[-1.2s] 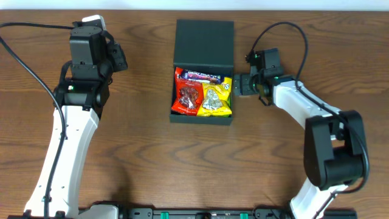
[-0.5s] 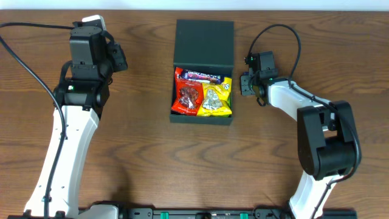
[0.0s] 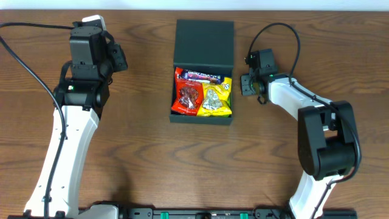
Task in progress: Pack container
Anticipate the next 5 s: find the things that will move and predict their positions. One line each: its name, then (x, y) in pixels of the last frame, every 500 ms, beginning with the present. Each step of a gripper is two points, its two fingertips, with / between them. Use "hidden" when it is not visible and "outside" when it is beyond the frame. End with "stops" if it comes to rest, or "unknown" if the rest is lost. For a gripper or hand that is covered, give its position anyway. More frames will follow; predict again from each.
blue Eclipse gum pack: hidden (237, 62) hidden hidden (224, 96) (224, 96) (224, 96) (224, 96) (224, 96) (224, 96) hidden
dark green box lid: (204, 43) (204, 43) (204, 43) (204, 43) (204, 43) (204, 43) (204, 43) (204, 43) (204, 40) (204, 41) (202, 87)
left gripper: (122, 68)/(118, 49) (122, 68)/(118, 49) (122, 69)/(118, 50) (122, 70)/(119, 50) (123, 70)/(119, 51) (135, 63)/(133, 49) (153, 53)/(151, 45) (167, 47)/(166, 44) (173, 44)/(173, 40) (171, 36)/(171, 26) (166, 36)/(166, 34)
right gripper: (245, 94)/(244, 77) (238, 77)/(235, 61) (223, 89)/(221, 72) (222, 93)/(222, 75) (231, 84)/(232, 65) (236, 75)/(237, 61) (241, 67)/(241, 59) (241, 59)/(241, 56) (235, 51)/(235, 46) (235, 43)/(236, 32) (226, 55)/(226, 53)

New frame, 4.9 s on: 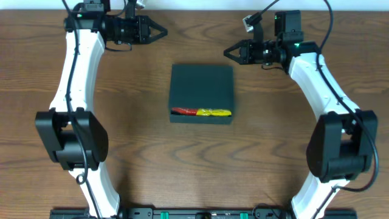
left gripper: (167, 33)/(167, 32) (155, 53)/(155, 51) (168, 77)/(170, 74) (150, 173)/(171, 136) (156, 195)/(179, 167) (140, 186)/(152, 152) (137, 178)/(142, 144) (141, 170)/(143, 139) (144, 165)/(144, 136) stops
right gripper: (224, 54)/(224, 52) (239, 63)/(239, 61) (254, 127)/(246, 100) (272, 197)/(252, 159) (247, 190)/(230, 165) (248, 192)/(230, 168) (248, 193)/(230, 168) (248, 193)/(230, 168) (248, 191)/(232, 166) (250, 187)/(238, 160) (251, 182)/(243, 155)

